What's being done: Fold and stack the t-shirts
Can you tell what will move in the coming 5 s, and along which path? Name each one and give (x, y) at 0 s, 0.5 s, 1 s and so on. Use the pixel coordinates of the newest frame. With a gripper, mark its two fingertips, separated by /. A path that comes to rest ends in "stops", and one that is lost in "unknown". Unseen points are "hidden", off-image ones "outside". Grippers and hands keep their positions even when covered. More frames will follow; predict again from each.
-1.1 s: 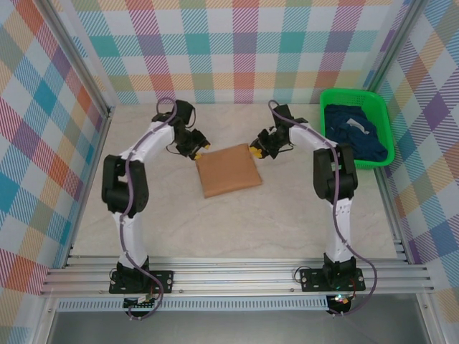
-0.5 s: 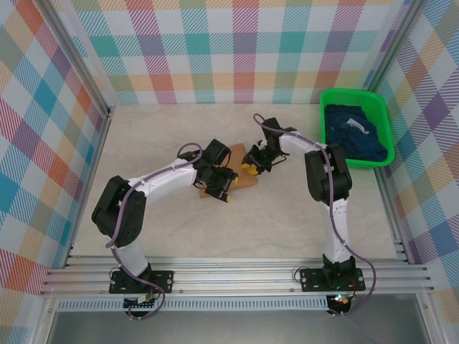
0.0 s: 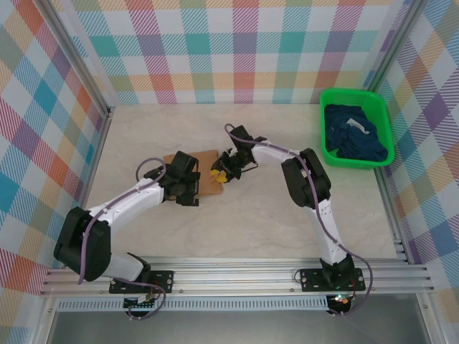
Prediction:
folded orange-brown t-shirt: (192, 174) (192, 174) (174, 158) (149, 134) (144, 127) stops
robot's left gripper: (197, 199)/(199, 182) (201, 198)/(200, 183) (182, 178)/(180, 169) (153, 153)/(153, 145) (149, 144)/(149, 136) (145, 142)/(146, 129) (127, 132)/(136, 108) (106, 162)/(130, 143) (129, 191)/(155, 183) (143, 176)/(168, 173) (141, 174)/(166, 170)
robot's right gripper: (213, 174)/(217, 178) (247, 160)/(252, 166) (261, 172)/(266, 178) (270, 180)/(275, 186) (272, 181)/(277, 188) (272, 177)/(278, 184) (273, 134)/(287, 146) (301, 142)/(325, 152) (311, 185)/(338, 188) (310, 178)/(335, 181) (305, 169)/(329, 170)

